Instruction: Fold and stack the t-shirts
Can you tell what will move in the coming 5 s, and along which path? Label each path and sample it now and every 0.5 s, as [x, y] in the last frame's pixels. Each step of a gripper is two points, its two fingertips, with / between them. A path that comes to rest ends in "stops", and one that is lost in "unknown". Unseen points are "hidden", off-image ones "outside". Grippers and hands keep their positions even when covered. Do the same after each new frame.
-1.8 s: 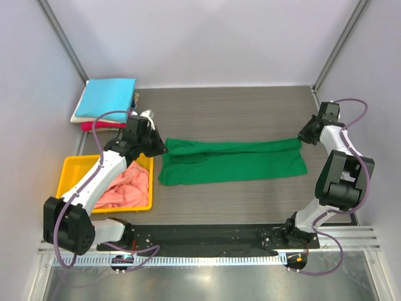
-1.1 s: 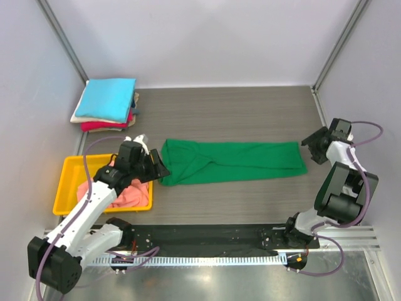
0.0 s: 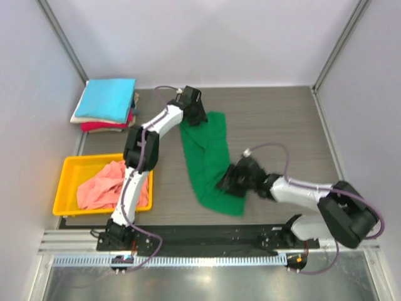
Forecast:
green t-shirt: [209, 163] [207, 171] [208, 169] [209, 154] [212, 140] [212, 140] [212, 140] [212, 141] stops
robot's left gripper: [200, 124]/[207, 121] [204, 107]/[218, 101] [154, 125]/[170, 120] [142, 159]/[159, 155] [151, 170]/[167, 166] [172, 188]/[186, 186] [179, 193]/[192, 192] [193, 188]/[195, 188] [188, 191]/[188, 191] [184, 195]/[192, 193] [193, 198]/[193, 198]
robot's right gripper: [217, 185]/[227, 190] [202, 151]/[215, 155] [205, 141]/[218, 142] [209, 123]/[221, 124] [207, 115]/[220, 116] [225, 139]/[240, 141] [219, 191]/[230, 192] [224, 194]/[225, 194] [232, 199]/[233, 199] stops

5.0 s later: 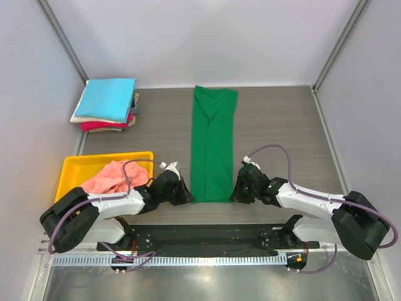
green t-shirt: [213, 144] [212, 137] [212, 130] [212, 129] [212, 128] [212, 127] [212, 127] [212, 128] [212, 128] [212, 131] [213, 143]
robot's left gripper: [193, 198]/[193, 198] [190, 183]/[190, 183] [187, 145]/[187, 145] [192, 132]/[192, 132] [192, 130]/[192, 130] [184, 111]/[195, 106] [181, 147]/[192, 143] [183, 160]/[193, 156] [187, 163]/[195, 159] [193, 160]/[194, 160] [201, 174]/[201, 174]
robot's right gripper: [231, 199]/[231, 199] [232, 187]/[233, 187] [233, 147]/[233, 147] [232, 136]/[233, 136] [230, 132]/[233, 133] [236, 106]/[244, 108] [228, 155]/[237, 158] [227, 160]/[233, 162] [230, 163]/[230, 163] [230, 163]/[230, 163] [240, 169]/[240, 169]

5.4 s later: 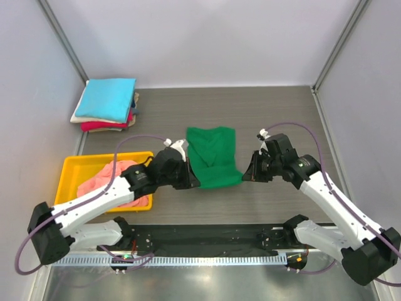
green t-shirt: [213, 157] [213, 156] [211, 155] [211, 152] [210, 146] [210, 146] [210, 148] stops
robot's left gripper: [199, 182]/[199, 182] [192, 160]/[192, 160] [190, 144]/[190, 144] [193, 128]/[193, 128] [189, 127]/[192, 125] [178, 126]/[190, 121] [197, 164]/[205, 161] [186, 162]/[196, 161] [182, 154]/[193, 153] [165, 155]/[179, 153] [179, 147]/[195, 144]
robot's right gripper: [244, 178]/[244, 178] [243, 157]/[243, 157] [240, 142]/[240, 142] [237, 127]/[237, 127] [230, 122]/[238, 124] [230, 122]/[238, 125] [224, 166]/[226, 167] [227, 164]/[230, 165] [208, 157]/[211, 157] [207, 165]/[211, 166] [212, 146]/[223, 146]

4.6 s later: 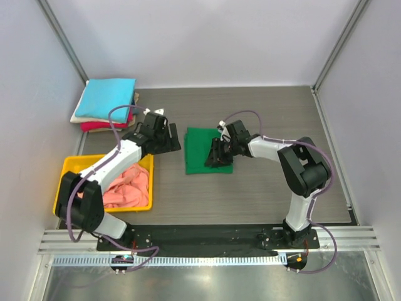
green t-shirt: [209, 150] [210, 152] [207, 151] [200, 148] [171, 135] [133, 114] [129, 107] [119, 95] [114, 95] [112, 90] [110, 91]
robot's left gripper: [165, 150]/[180, 147] [181, 142]/[196, 139] [188, 138]/[194, 136] [189, 137]/[189, 137] [164, 116]/[164, 116] [136, 96]/[136, 96] [121, 85]/[122, 85] [114, 74]/[114, 74] [110, 71]/[110, 71] [106, 68]/[106, 68] [101, 66]/[102, 66]
robot's right gripper: [206, 165]/[212, 166] [216, 142]/[228, 142] [225, 153]/[238, 152] [230, 151]/[243, 151] [233, 149]/[246, 149] [233, 149]/[246, 148] [233, 150]/[246, 149] [232, 151]/[245, 150] stops

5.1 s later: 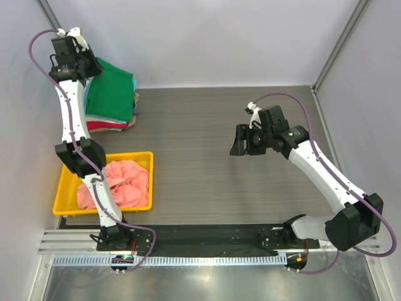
robot's left gripper: [102, 68]/[102, 68] [97, 70]/[98, 70] [97, 71]/[98, 71] [97, 75]/[98, 75] [91, 85]/[103, 84] [83, 89]/[103, 85] [77, 95]/[96, 87] [71, 109]/[88, 95] [63, 121]/[79, 102] [88, 147]/[107, 133] [110, 161]/[129, 150]

